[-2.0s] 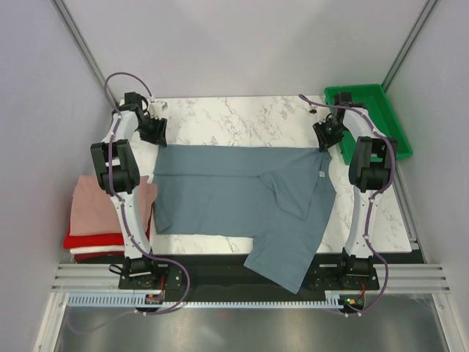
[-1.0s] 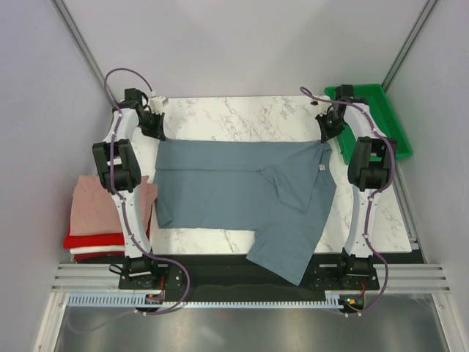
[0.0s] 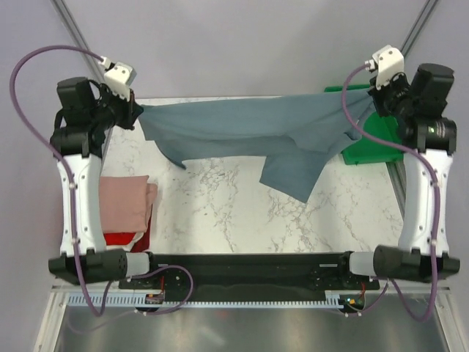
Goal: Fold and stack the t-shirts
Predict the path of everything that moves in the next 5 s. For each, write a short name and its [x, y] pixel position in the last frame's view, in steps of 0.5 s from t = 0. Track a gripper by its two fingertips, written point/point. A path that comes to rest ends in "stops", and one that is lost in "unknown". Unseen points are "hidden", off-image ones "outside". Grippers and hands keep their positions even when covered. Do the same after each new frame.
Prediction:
blue-grey t-shirt: [267, 133] [265, 162] [264, 191] [256, 200] [257, 172] [257, 166] stops
robot's left gripper: [141, 108]/[141, 108] [113, 128]/[113, 128] [137, 112]/[137, 112] [167, 144]/[167, 144] [170, 128]/[170, 128] [164, 110]/[172, 112] [146, 95]/[160, 100] [160, 149]/[171, 155] [162, 157]/[172, 163] [161, 159]/[172, 165] [167, 188]/[174, 197]
robot's right gripper: [374, 91]/[374, 91] [427, 114]/[427, 114] [379, 92]/[379, 92] [323, 141]/[323, 141] [322, 115]/[322, 115] [317, 108]/[324, 104] [323, 118]/[332, 107] [319, 216]/[317, 206] [322, 239]/[316, 229] [320, 239]/[316, 232] [319, 235]/[319, 235]

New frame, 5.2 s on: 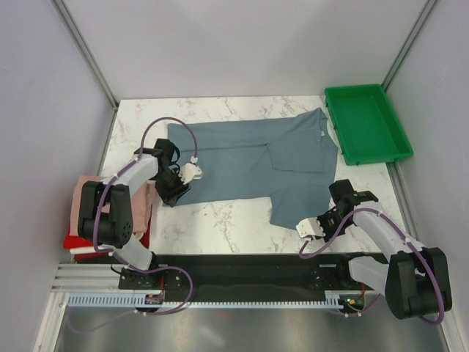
blue-grey t-shirt: [257, 166] [257, 166] [257, 162] [257, 154] [255, 149] stops
robot's left gripper: [169, 197]/[173, 205] [166, 203]/[168, 207] [167, 197]/[167, 197] [168, 170]/[168, 170] [169, 154]/[169, 154] [169, 150]/[169, 150] [163, 147]/[167, 150] [169, 141]/[176, 147] [172, 157]/[178, 166] [173, 164]/[178, 172] [176, 172]/[176, 172]
robot's right gripper: [320, 234]/[320, 234] [320, 234]/[320, 234] [318, 207]/[318, 207] [320, 173]/[320, 173] [330, 138]/[330, 138] [322, 116]/[322, 116] [306, 108]/[311, 103] [302, 114]/[312, 106] [307, 153]/[314, 143] [306, 157]/[314, 147] [307, 150]/[315, 140]

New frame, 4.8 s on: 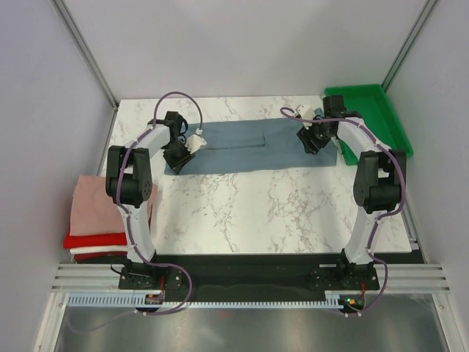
blue-grey t-shirt: [254, 144] [254, 151] [251, 164] [251, 165] [250, 167] [245, 173] [245, 174] [245, 176] [248, 176] stops
robot's left gripper: [175, 169]/[178, 173] [178, 189]/[178, 189] [206, 205]/[206, 214] [204, 208]/[204, 212] [209, 213]/[209, 217] [238, 217]/[238, 223] [232, 216]/[232, 222] [237, 222]/[238, 227] [257, 228]/[257, 233] [265, 225]/[265, 231] [246, 191]/[252, 201]
robot's right gripper: [306, 152]/[314, 142] [309, 135]/[319, 126] [303, 135]/[313, 127] [298, 134]/[307, 126] [289, 130]/[298, 122] [268, 121]/[278, 111] [287, 110]/[299, 101] [286, 141]/[296, 133] [278, 135]/[287, 128] [267, 131]/[276, 123] [301, 131]/[315, 125]

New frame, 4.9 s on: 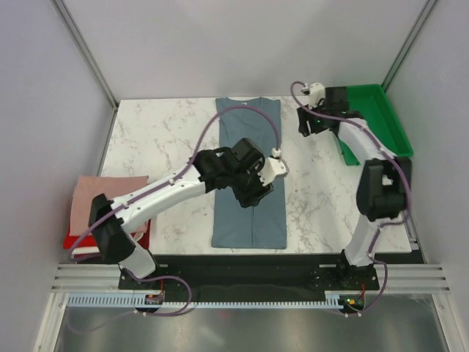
blue-grey t-shirt: [250, 174] [250, 174] [250, 174] [250, 174] [250, 170] [250, 151] [250, 146] stops
robot's left gripper: [252, 192]/[257, 204] [217, 209]/[230, 209] [208, 243]/[222, 240] [214, 240]/[220, 238] [218, 239]/[218, 239] [217, 182]/[217, 182] [222, 153]/[222, 153] [215, 151]/[222, 150] [205, 182]/[216, 178] [214, 188]/[221, 184] [216, 187]/[220, 184]
robot's right gripper: [298, 131]/[311, 125] [286, 202]/[294, 204] [283, 241]/[293, 246] [281, 240]/[287, 243] [281, 242]/[281, 242] [280, 175]/[280, 175] [278, 161]/[278, 161] [276, 153]/[280, 155] [283, 179]/[290, 185] [279, 185]/[284, 191] [276, 185]/[280, 190]

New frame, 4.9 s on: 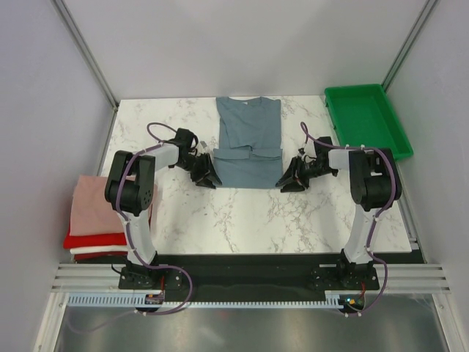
blue-grey t-shirt: [249, 143] [249, 144] [255, 150] [256, 152] [255, 145] [254, 136] [256, 135] [258, 143] [256, 165] [256, 163] [256, 155]
robot's left gripper: [216, 187]/[221, 183] [218, 185]/[218, 185] [222, 174]/[222, 174] [220, 179]/[220, 179] [221, 151]/[221, 151] [226, 115]/[226, 115] [223, 126]/[223, 126] [219, 163]/[219, 163] [214, 192]/[214, 192] [218, 175]/[218, 175] [220, 127]/[228, 126]
robot's right gripper: [276, 185]/[281, 191] [279, 188]/[279, 188] [285, 187]/[285, 187] [288, 188]/[288, 188] [287, 154]/[287, 154] [285, 118]/[285, 118] [289, 131]/[289, 131] [293, 168]/[293, 168] [296, 199]/[296, 199] [295, 180]/[295, 180] [284, 128]/[291, 132]

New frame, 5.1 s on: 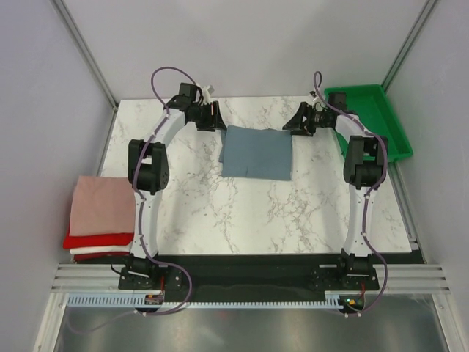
blue-grey t-shirt: [256, 153] [256, 153] [256, 153] [258, 154] [240, 166] [211, 190] [182, 199] [164, 207] [140, 201] [123, 194] [119, 194]
robot's left gripper: [216, 129]/[226, 128] [209, 135]/[219, 133] [220, 147]/[227, 143] [234, 153]/[238, 150] [221, 162]/[222, 161] [192, 180]/[192, 180] [163, 186]/[164, 186] [148, 201]/[149, 202] [122, 186]/[124, 187] [81, 179]/[82, 180] [83, 184]/[85, 185]
robot's right gripper: [284, 128]/[291, 133] [279, 125]/[288, 128] [270, 149]/[281, 153] [269, 150]/[279, 154] [287, 132]/[299, 132] [295, 146]/[308, 144] [297, 155]/[310, 151] stops

